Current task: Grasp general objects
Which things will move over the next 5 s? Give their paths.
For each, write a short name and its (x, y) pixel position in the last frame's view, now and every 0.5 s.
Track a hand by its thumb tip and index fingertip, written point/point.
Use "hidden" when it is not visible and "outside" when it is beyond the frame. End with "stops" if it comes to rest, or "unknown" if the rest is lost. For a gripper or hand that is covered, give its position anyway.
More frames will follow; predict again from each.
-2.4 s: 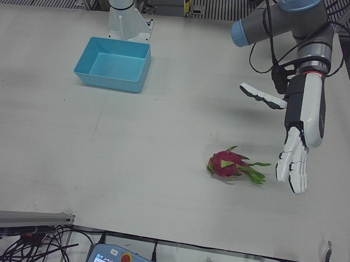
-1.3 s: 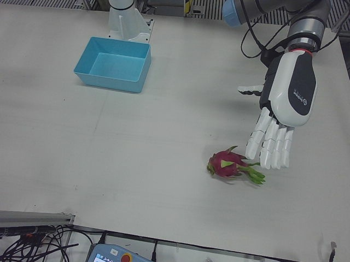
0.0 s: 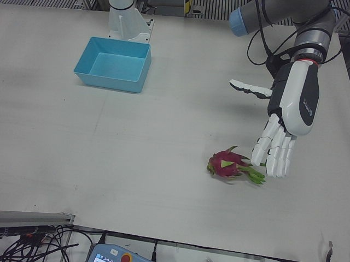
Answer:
white five-fingered robot hand: (231, 82)/(255, 164) (218, 89)/(234, 164) (205, 96)/(213, 163) (192, 103)/(194, 164) (191, 114)/(194, 169) (192, 124)/(198, 175) (196, 133)/(208, 184) (201, 137)/(214, 188) (204, 140)/(219, 191) (208, 144)/(224, 193) (210, 146)/(225, 190)

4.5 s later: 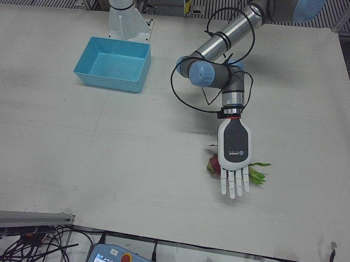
pink dragon fruit with green leaves: (234, 165) (234, 166) (234, 166) (231, 164) (223, 156) (215, 149) (191, 134) (142, 108) (100, 89) (68, 73) (68, 63)
white five-fingered robot hand: (208, 144)/(224, 193) (210, 146)/(225, 190) (212, 149)/(226, 186) (210, 149)/(224, 181) (200, 143)/(216, 175) (189, 138)/(208, 169) (165, 122)/(179, 153) (120, 91)/(118, 125) (78, 72)/(63, 89) (48, 57)/(22, 59) (55, 46)/(27, 50)

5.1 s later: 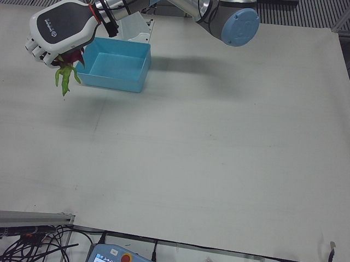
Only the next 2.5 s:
pink dragon fruit with green leaves: (68, 60) (72, 57) (75, 53) (82, 50) (117, 60) (121, 67)
white five-fingered robot hand: (57, 44)/(28, 48) (60, 45)/(33, 43) (64, 46)/(39, 39) (67, 47)/(44, 35) (69, 51)/(45, 37) (69, 77)/(38, 64)

